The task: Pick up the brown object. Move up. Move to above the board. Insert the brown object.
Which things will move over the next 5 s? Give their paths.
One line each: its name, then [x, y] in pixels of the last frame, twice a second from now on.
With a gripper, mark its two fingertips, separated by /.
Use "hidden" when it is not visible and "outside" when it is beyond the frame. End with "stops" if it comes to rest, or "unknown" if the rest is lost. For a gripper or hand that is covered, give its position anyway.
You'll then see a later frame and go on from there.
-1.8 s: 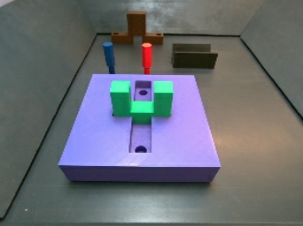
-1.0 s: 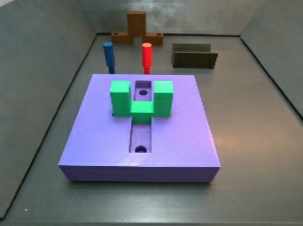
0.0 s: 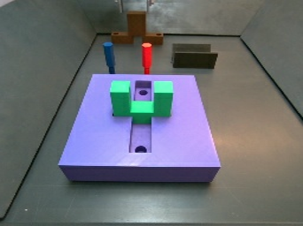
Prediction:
brown T-shaped block: [137, 30] [137, 30] [137, 30] [138, 30] [138, 30] [138, 29] [138, 29] [139, 17] [138, 2] hidden hidden
gripper: [147, 12]/[122, 11] [150, 16]/[126, 16] [150, 18]/[126, 17] [149, 21]/[125, 20] [144, 20]/[133, 20] [144, 21]/[133, 20] [143, 21]/[132, 21] [144, 7]/[132, 7] outside outside outside

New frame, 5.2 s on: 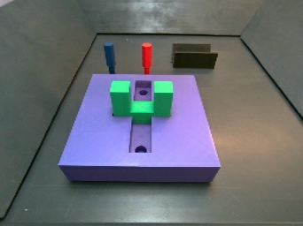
brown T-shaped block: hidden hidden [199, 0] [193, 1] [187, 1] [178, 2] [154, 7] [145, 22] [141, 39] [140, 59] [140, 70]
gripper: outside outside outside outside outside outside outside outside outside [137, 27]/[140, 17] [140, 43]/[143, 32]

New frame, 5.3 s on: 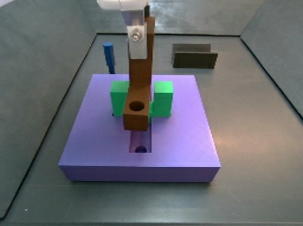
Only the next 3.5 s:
brown T-shaped block: [140, 77] [140, 87] [140, 97] [140, 103] [142, 104] stops
gripper: [139, 49]/[142, 38] [141, 62]/[143, 51] [140, 76]/[141, 63] [140, 83]/[140, 70] [148, 85]/[147, 72] [147, 84]/[147, 71] [136, 82]/[138, 70] [143, 84]/[144, 72]

